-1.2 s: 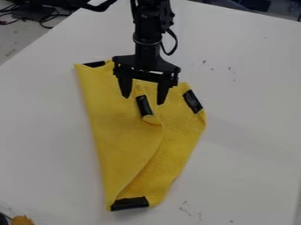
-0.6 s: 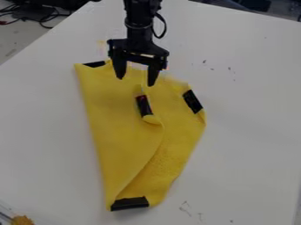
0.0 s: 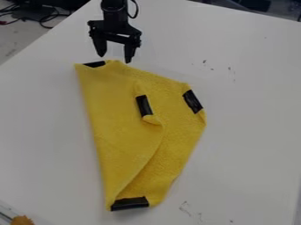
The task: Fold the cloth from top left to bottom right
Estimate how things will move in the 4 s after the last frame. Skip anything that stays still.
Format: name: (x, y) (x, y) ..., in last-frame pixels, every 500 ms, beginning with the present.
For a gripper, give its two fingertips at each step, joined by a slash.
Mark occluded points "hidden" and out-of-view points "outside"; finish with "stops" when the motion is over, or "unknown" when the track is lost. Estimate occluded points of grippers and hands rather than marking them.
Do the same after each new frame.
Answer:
yellow cloth with black tape: (138, 126) (138, 126) (138, 127) (139, 127) (140, 129) (141, 130) (142, 132) (144, 139) (145, 141)
black robot gripper: (102, 56)/(127, 63) (88, 59)/(111, 65) (92, 64)/(108, 67) (96, 67)/(106, 68) (105, 69)/(114, 69) (114, 70)/(121, 70) (123, 71)/(128, 71) (144, 95)/(151, 96) (154, 108)/(162, 109)

